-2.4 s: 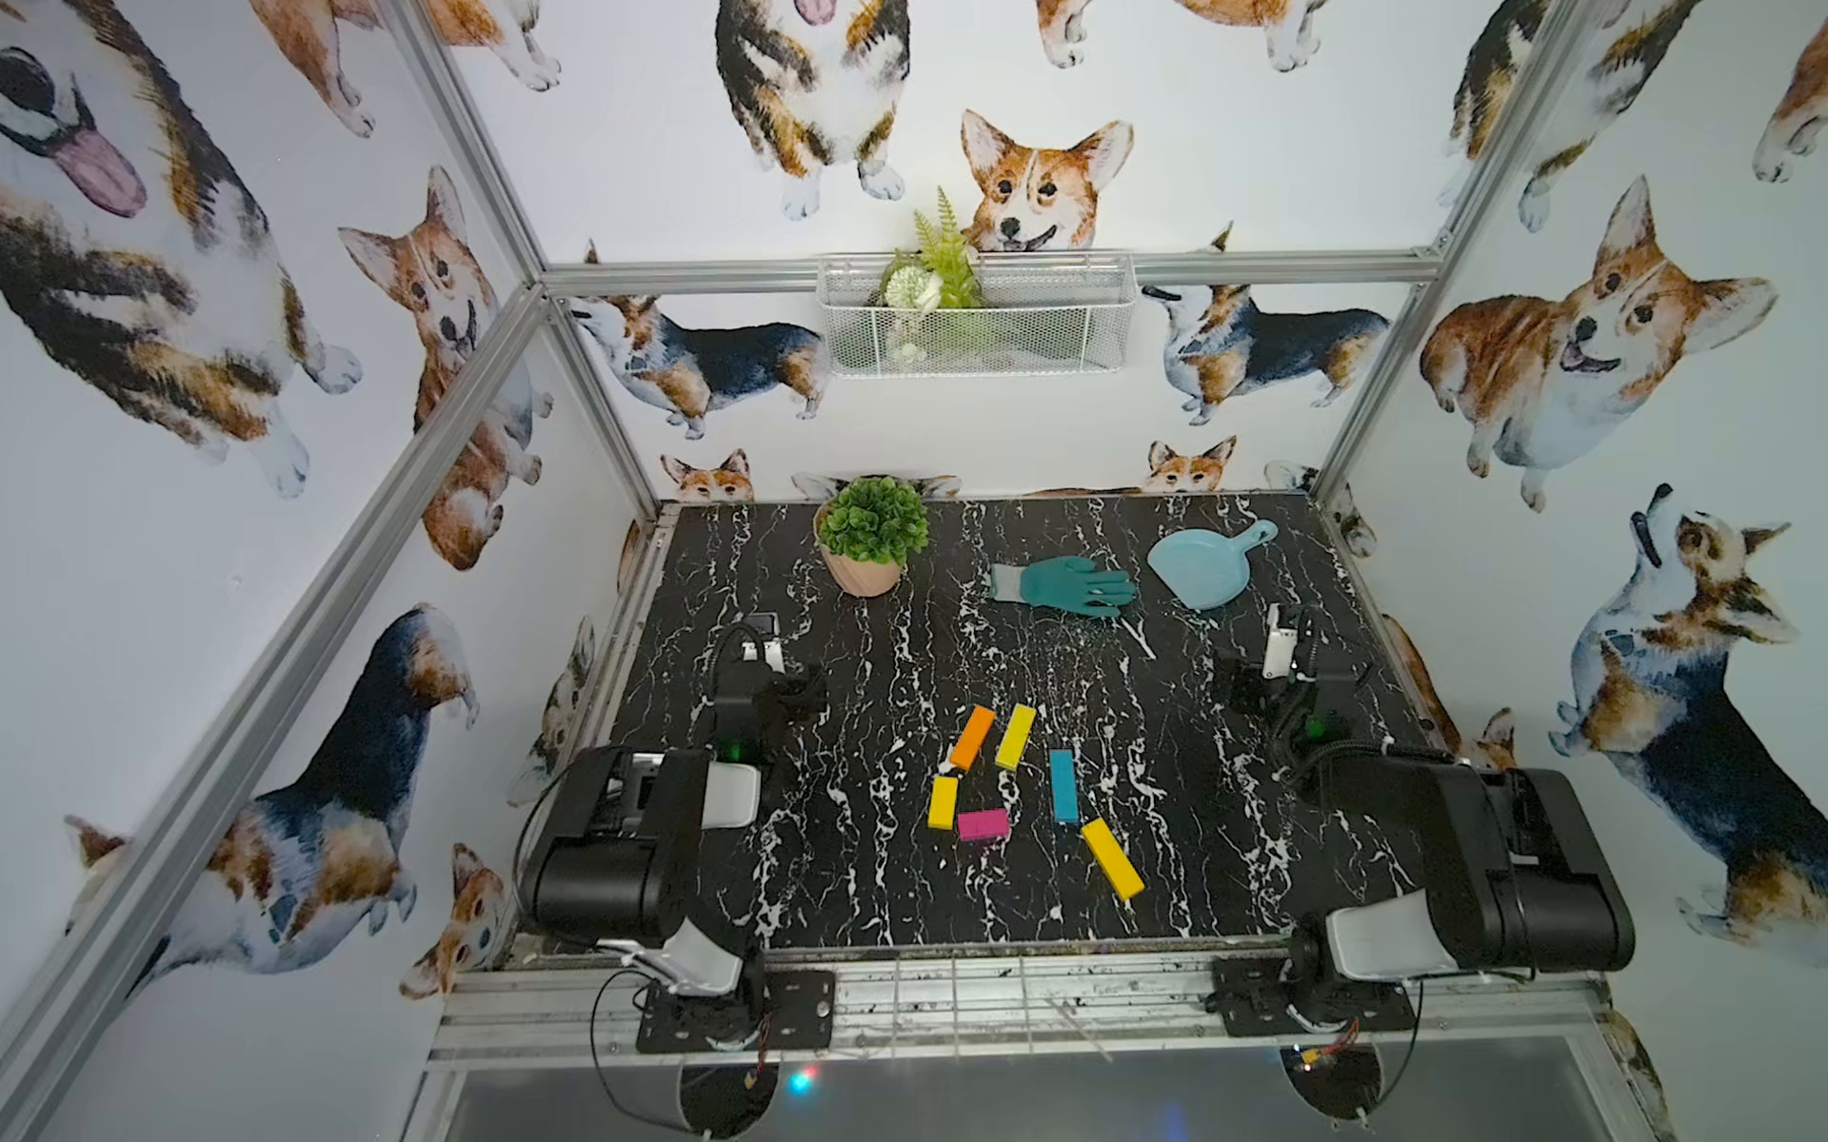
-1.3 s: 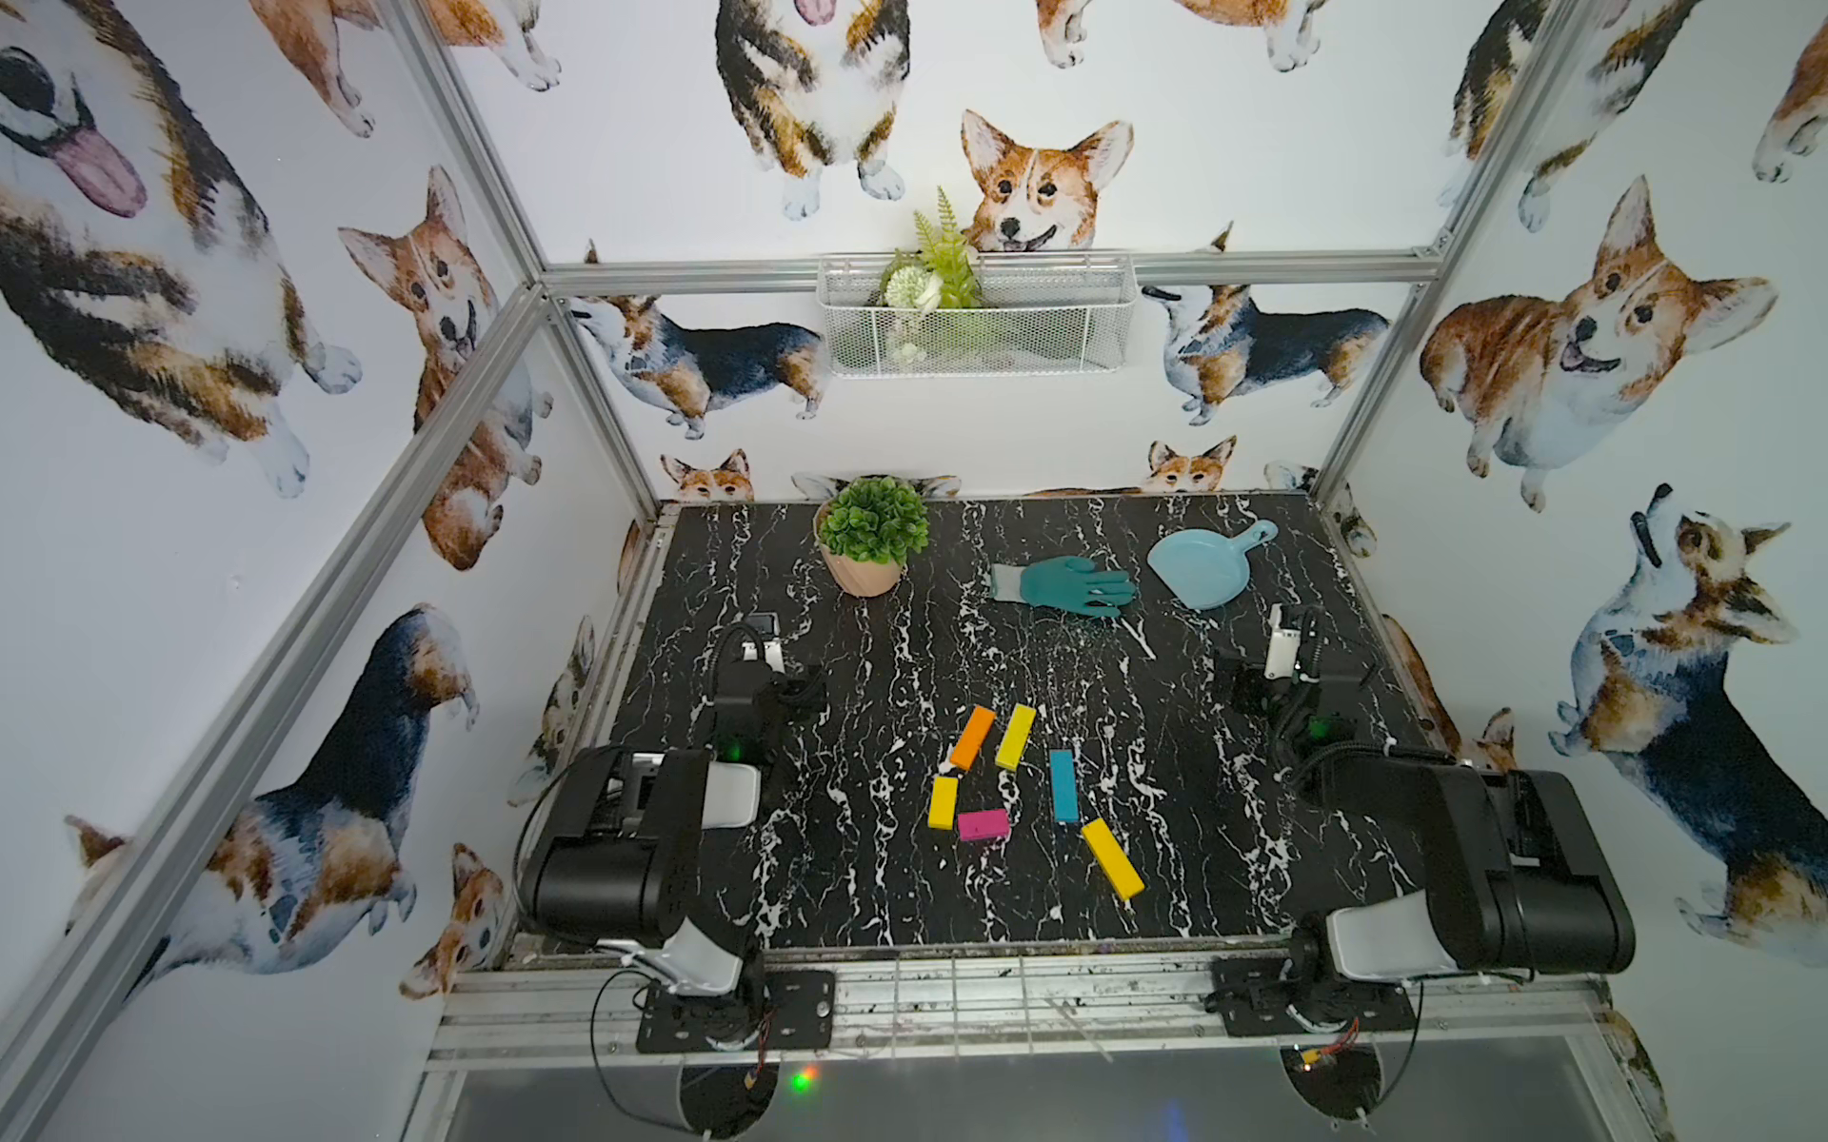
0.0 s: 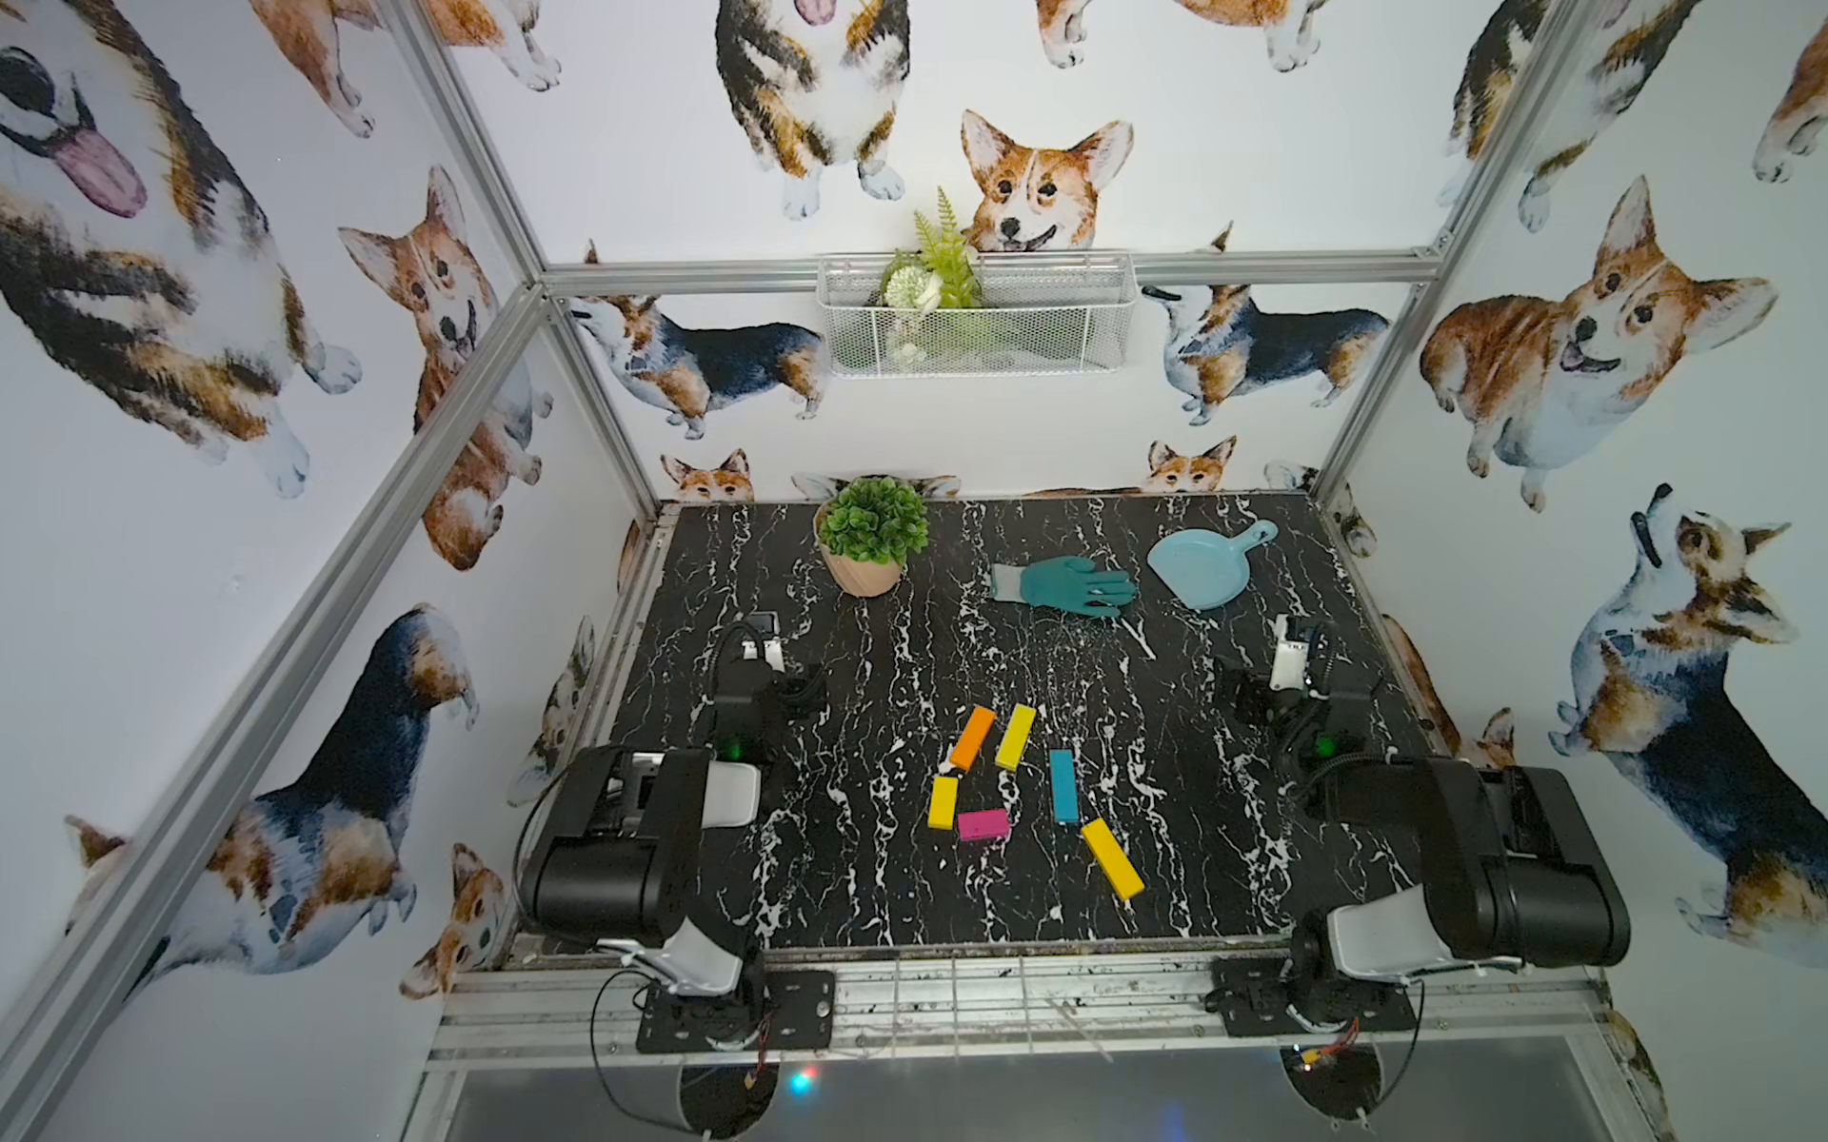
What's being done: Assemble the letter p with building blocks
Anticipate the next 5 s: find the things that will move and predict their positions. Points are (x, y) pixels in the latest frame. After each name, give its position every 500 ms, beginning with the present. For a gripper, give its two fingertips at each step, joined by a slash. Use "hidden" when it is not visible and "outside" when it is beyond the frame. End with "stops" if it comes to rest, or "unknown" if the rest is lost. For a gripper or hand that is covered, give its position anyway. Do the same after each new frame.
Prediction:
blue block: (1063, 788) (1063, 788) (1063, 788) (1063, 788) (1063, 788) (1063, 788) (1061, 780) (1060, 772) (1043, 754) (1040, 719) (1054, 688)
left gripper: (817, 699)/(817, 677) (830, 665)/(842, 650) (851, 665)/(875, 657) (870, 698)/(897, 692) (869, 699)/(895, 694) (858, 694)/(883, 688) (856, 694)/(881, 688) (854, 694)/(880, 688) (854, 697)/(880, 691) (854, 697)/(880, 691) (860, 679)/(885, 674)
right gripper: (1222, 705)/(1222, 677) (1162, 700)/(1178, 681) (1108, 715)/(1137, 705) (1073, 759)/(1106, 753) (1056, 777)/(1091, 771) (1046, 782)/(1083, 779) (1044, 776)/(1079, 772) (1043, 769)/(1075, 764) (1028, 754)/(1057, 745) (1025, 722)/(1051, 708) (1043, 697)/(1063, 674)

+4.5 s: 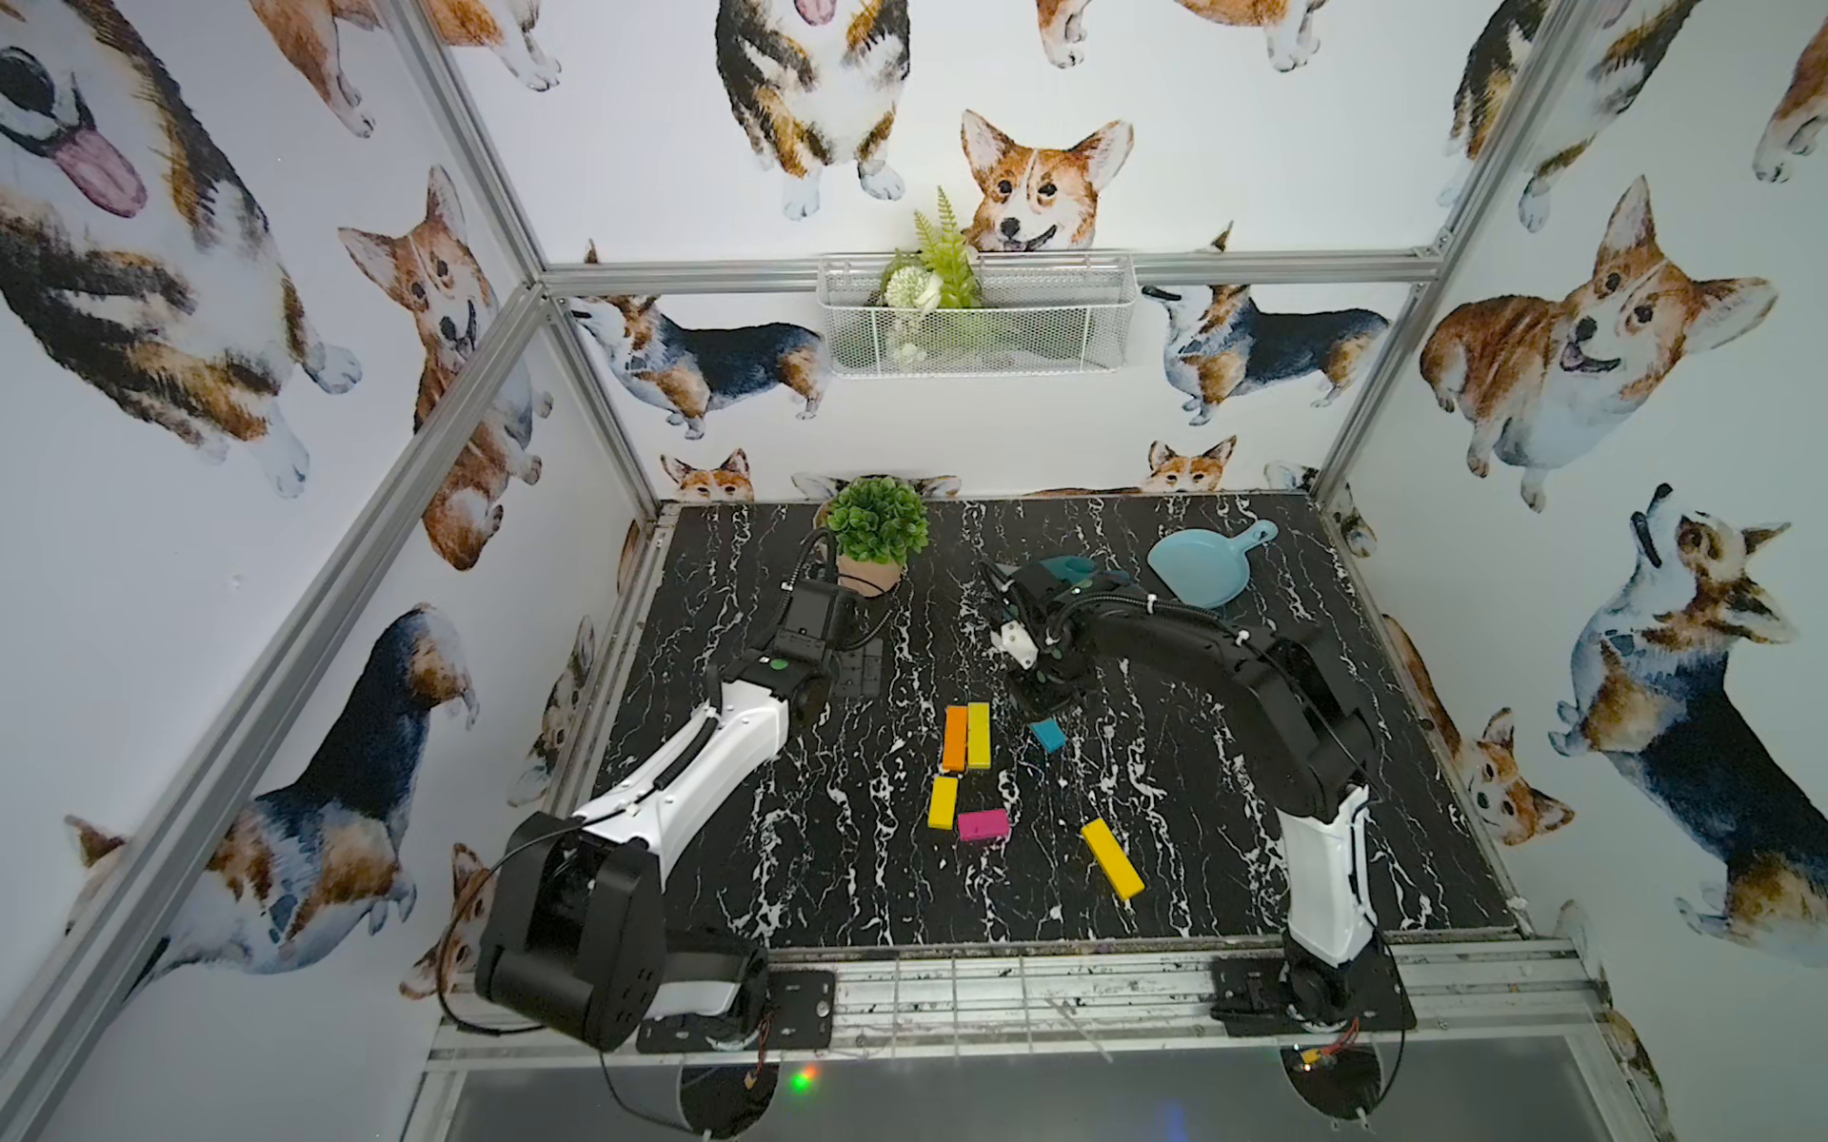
left gripper: (854, 697)/(880, 691) (860, 679)/(885, 674) (863, 677)/(888, 671) (863, 677)/(888, 671) (854, 668)/(880, 662) (851, 643)/(877, 637) (849, 640)/(874, 634) (851, 642)/(877, 636) (824, 657)/(847, 647) stops
right gripper: (1025, 722)/(1051, 708) (1043, 697)/(1063, 674) (1031, 702)/(1037, 677) (1034, 728)/(1037, 702) (1020, 671)/(1037, 642) (1030, 603)/(1060, 587) (1086, 720)/(1117, 706) (1104, 816)/(1140, 804) (1098, 863)/(1135, 849) (1102, 865)/(1131, 854) (1091, 846)/(1119, 835)

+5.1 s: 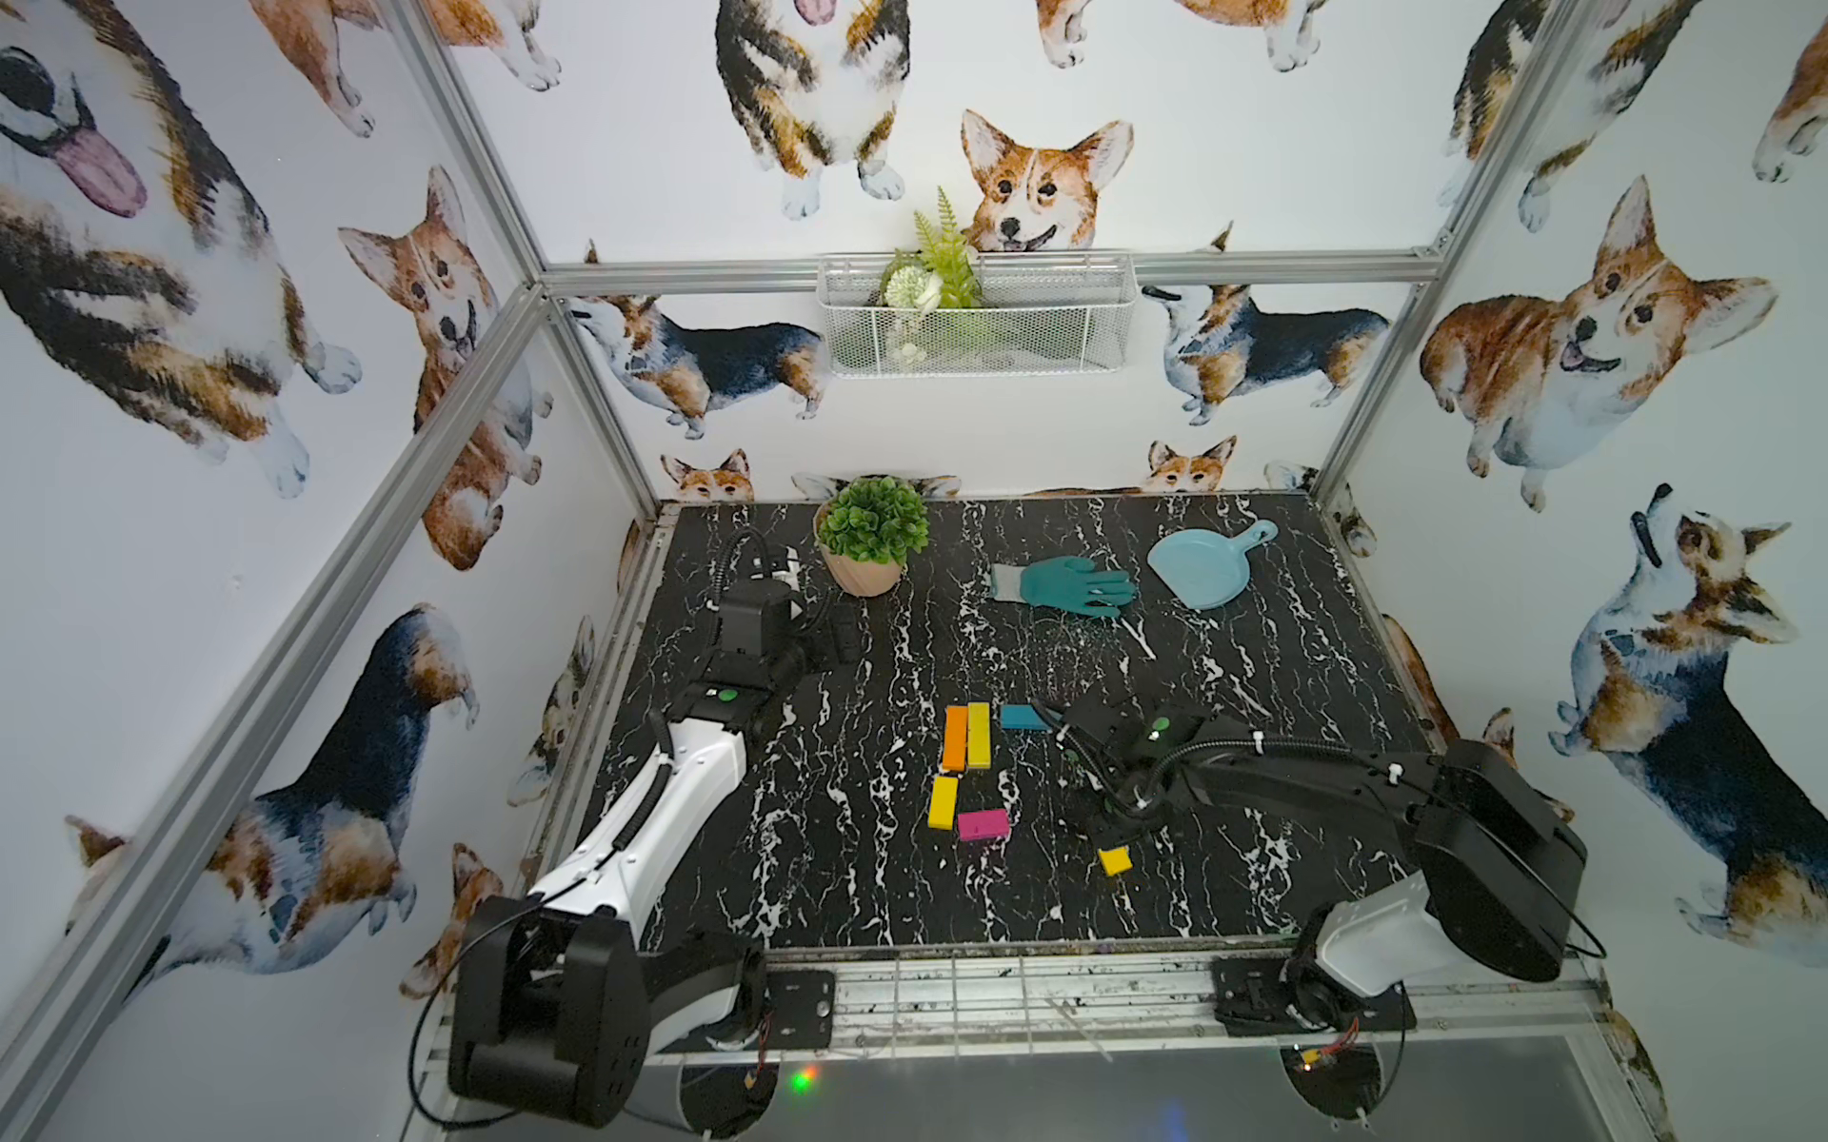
long yellow block: (1102, 837) (1100, 768) (1094, 751) (1083, 751) stops
right gripper: (1088, 842)/(1117, 831) (1085, 771)/(1114, 765) (1080, 751)/(1108, 745) (1068, 748)/(1097, 742) (1071, 754)/(1100, 748) (1069, 756)/(1098, 750) (1068, 757)/(1097, 751) (1063, 754)/(1097, 748) (1057, 734)/(1097, 728) (997, 734)/(1034, 725) (971, 754)/(1008, 745)

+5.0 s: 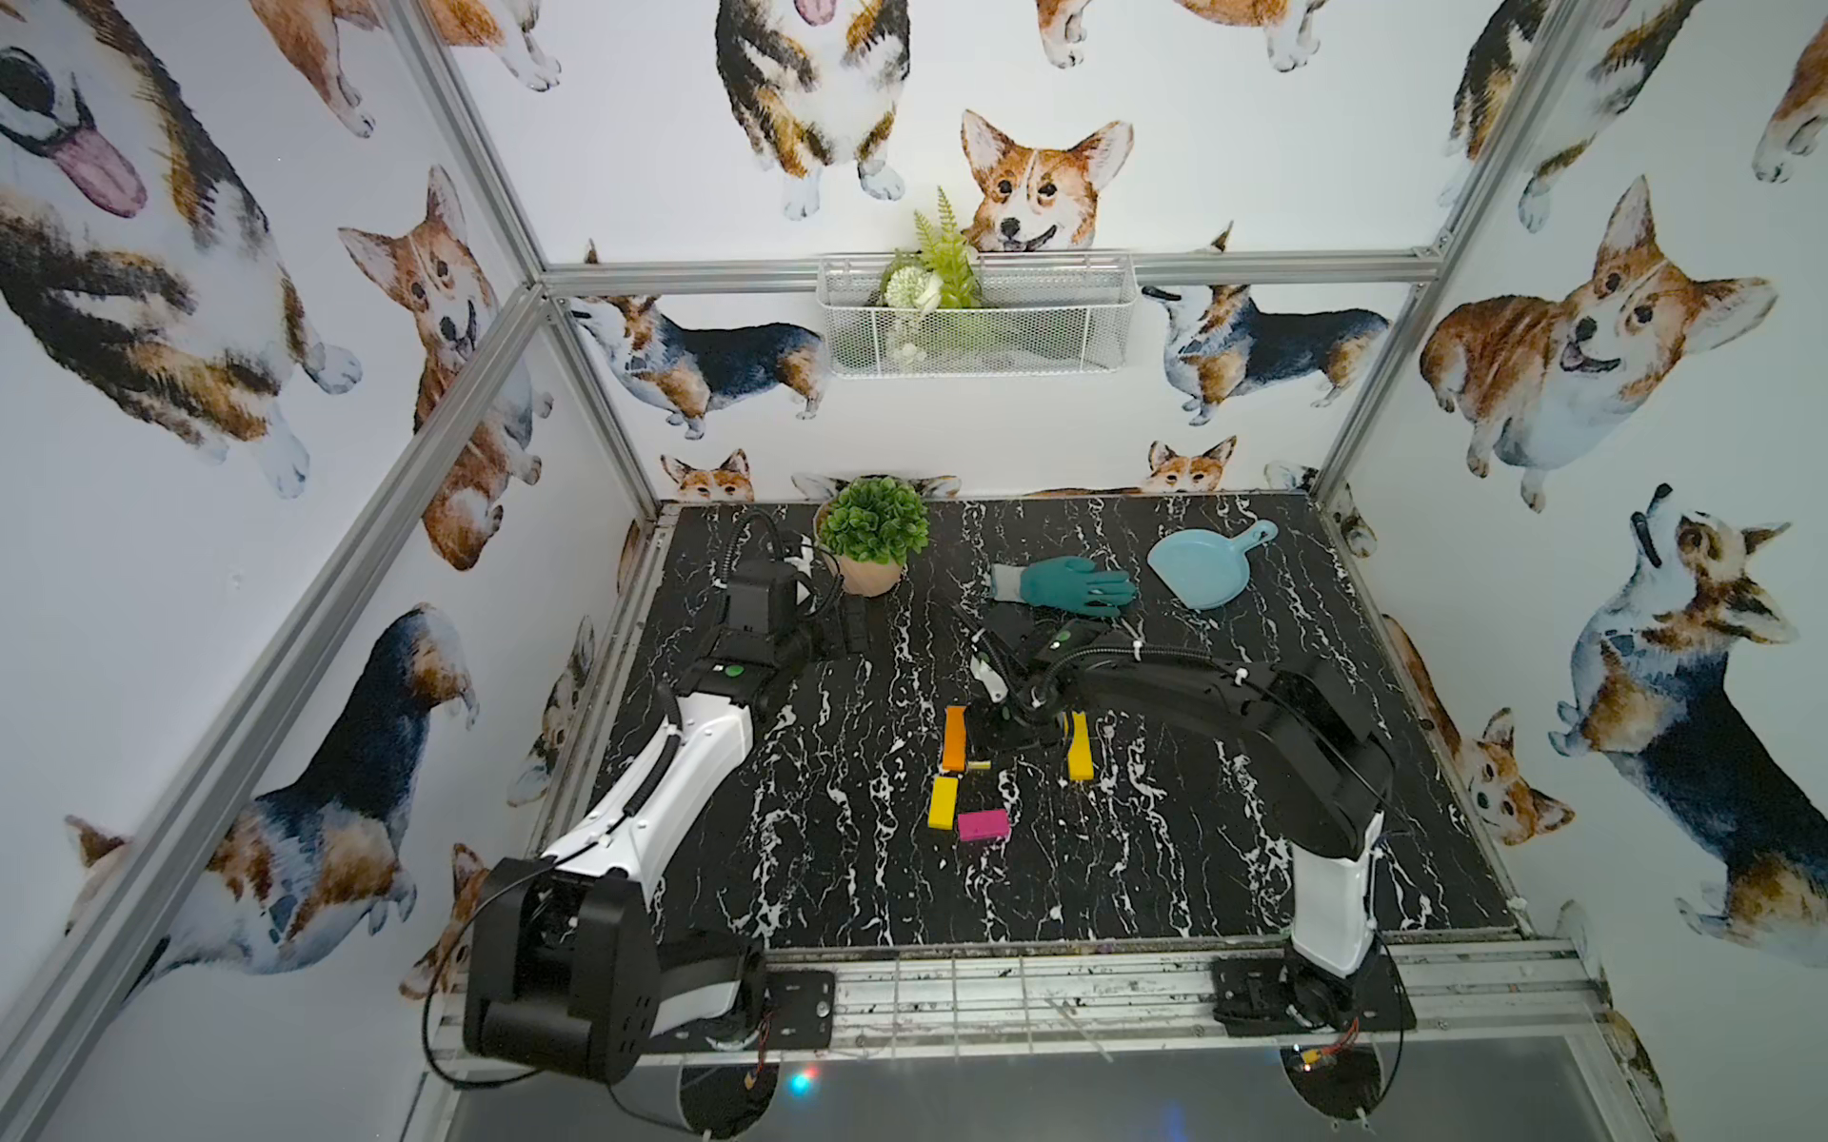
lemon yellow block: (980, 737) (973, 735) (957, 731) (954, 733) (943, 727) (942, 711) (948, 703) stops
orange block: (954, 737) (948, 736) (934, 734) (932, 734) (920, 731) stops
right gripper: (971, 754)/(1008, 745) (953, 744)/(990, 736) (937, 725)/(974, 719) (939, 754)/(974, 748) (926, 746)/(960, 742) (927, 722)/(959, 723) (936, 696)/(965, 706) (939, 682)/(970, 691) stops

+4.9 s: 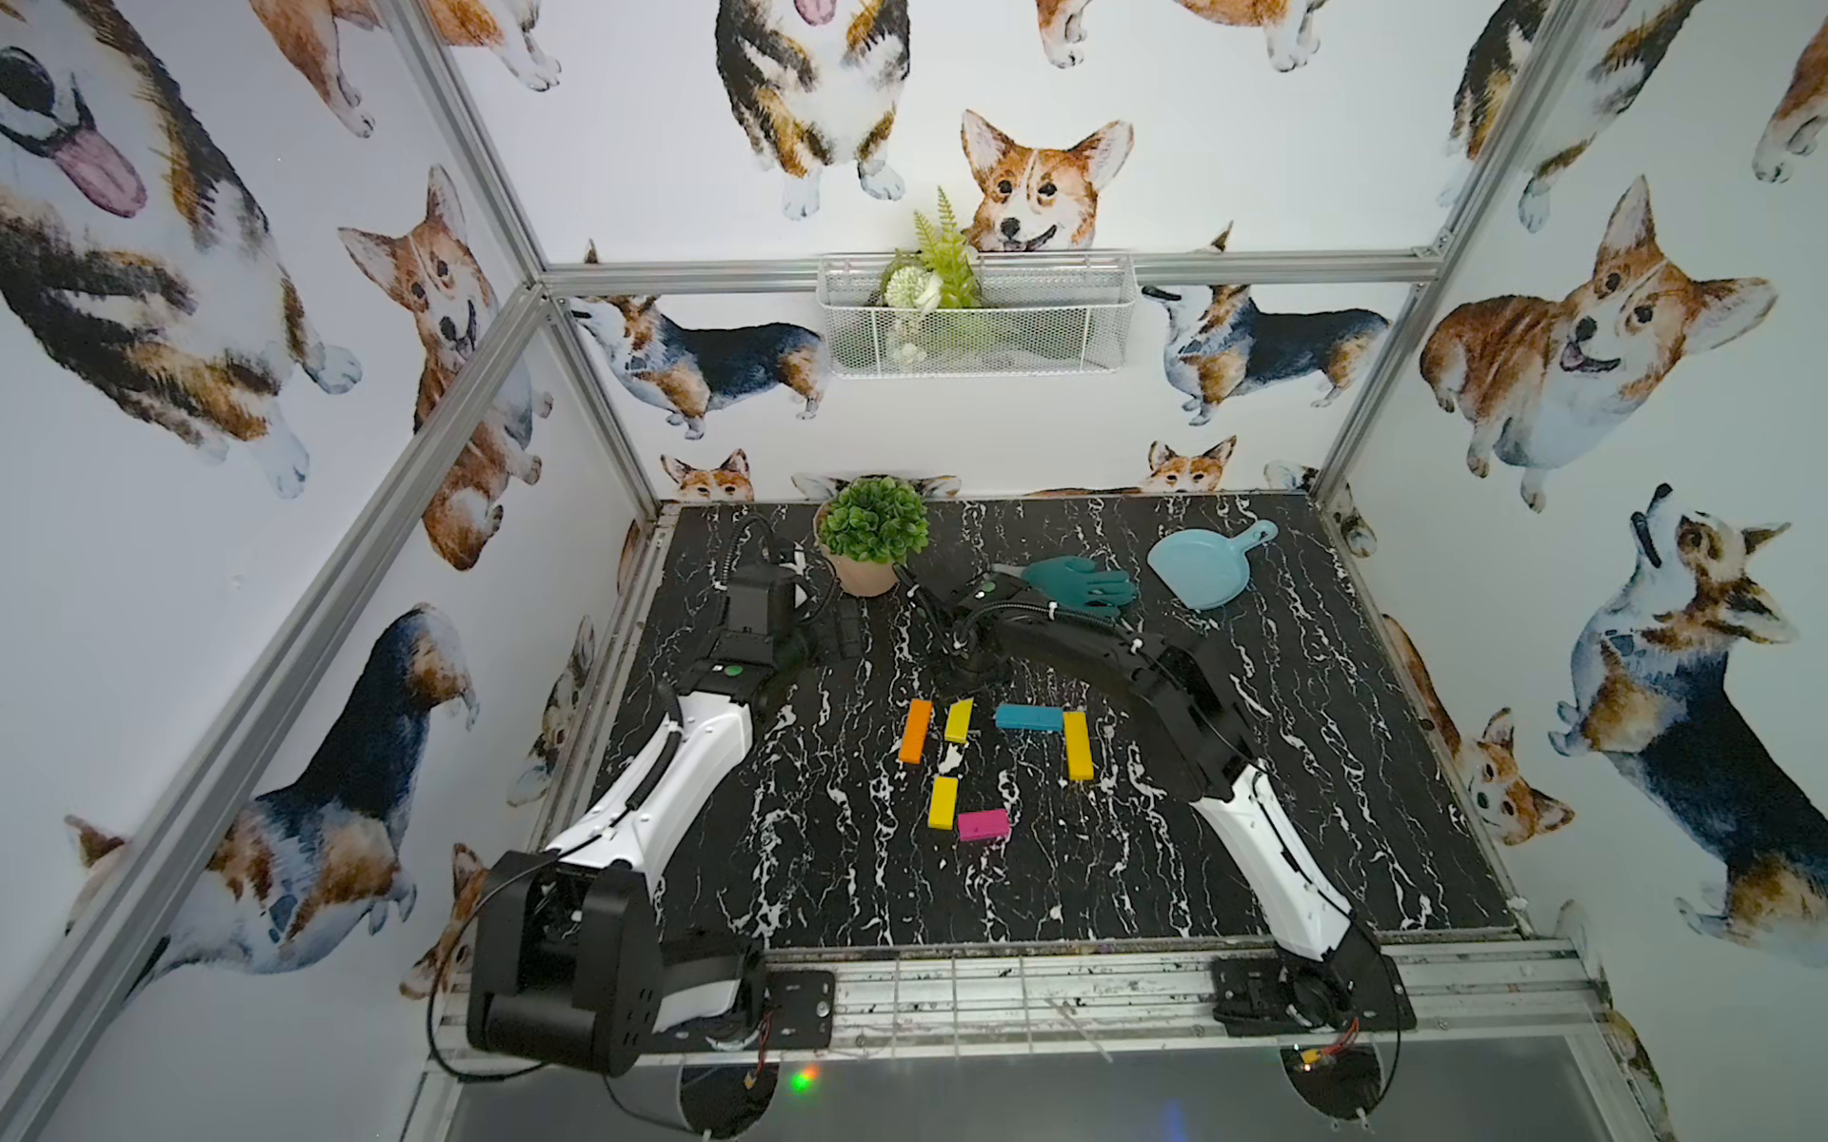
lemon yellow block: (960, 711) (957, 713) (957, 714) (957, 714) (965, 705) (1043, 751) (1034, 779) (1034, 782) (1035, 785) (1054, 788) (1069, 810)
right gripper: (945, 694)/(977, 697) (939, 698)/(968, 692) (937, 706)/(965, 695) (937, 710)/(963, 697) (948, 709)/(973, 691) (1028, 759)/(1048, 737) (1020, 785)/(1040, 765) (1020, 788)/(1040, 768) (1021, 791)/(1041, 768) (1043, 798)/(1057, 773) (1063, 822)/(1070, 796)

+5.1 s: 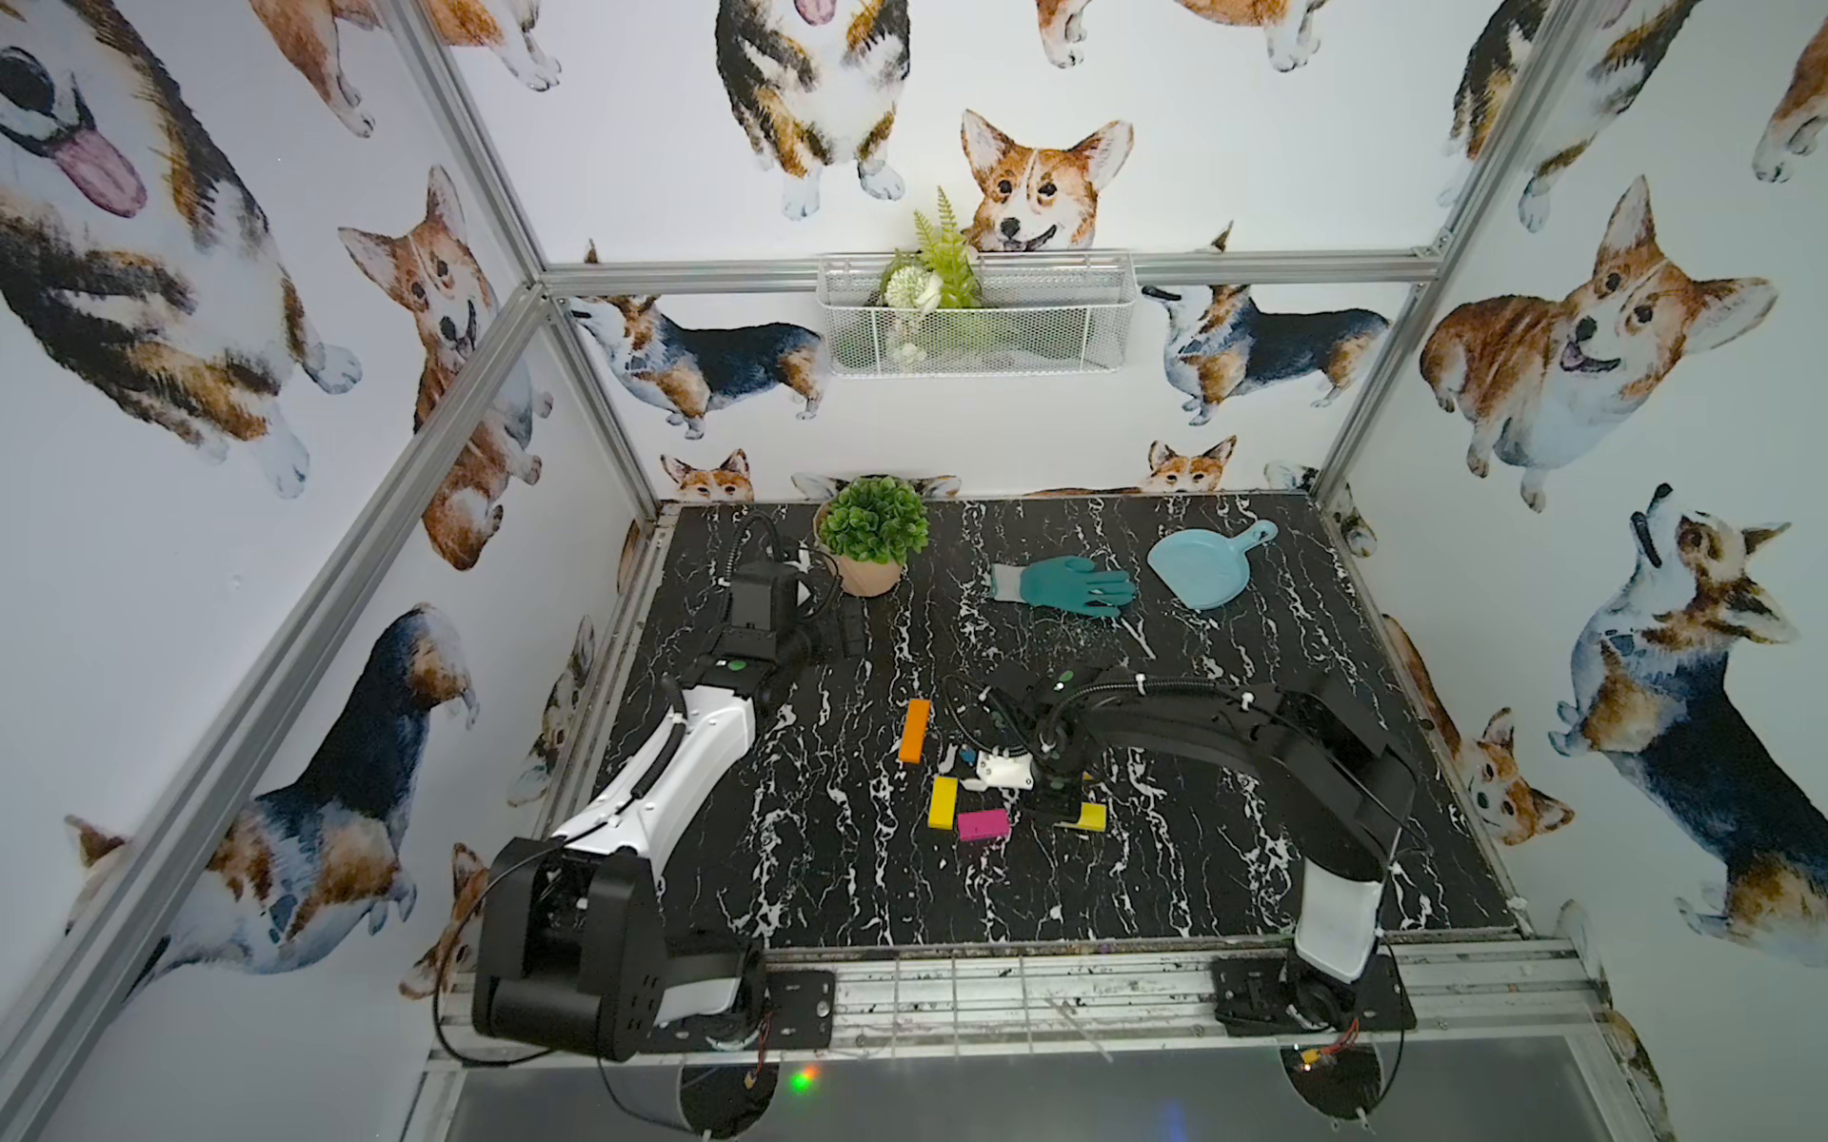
left gripper: (837, 657)/(863, 648) (837, 660)/(863, 651) (837, 660)/(863, 651) (837, 660)/(863, 651) (837, 660)/(863, 651) (840, 661)/(865, 653) (861, 673)/(887, 667) (889, 711)/(915, 708) (843, 668)/(869, 663) (821, 655)/(849, 649) (822, 656)/(850, 652)
right gripper: (1065, 825)/(1071, 799) (1054, 814)/(1057, 788) (1048, 807)/(1051, 782) (1048, 802)/(1051, 776) (1048, 800)/(1051, 773) (1044, 789)/(1050, 753) (1016, 668)/(1038, 644) (1017, 665)/(1045, 645) (995, 737)/(1029, 717) (965, 812)/(996, 794) (963, 828)/(988, 809)

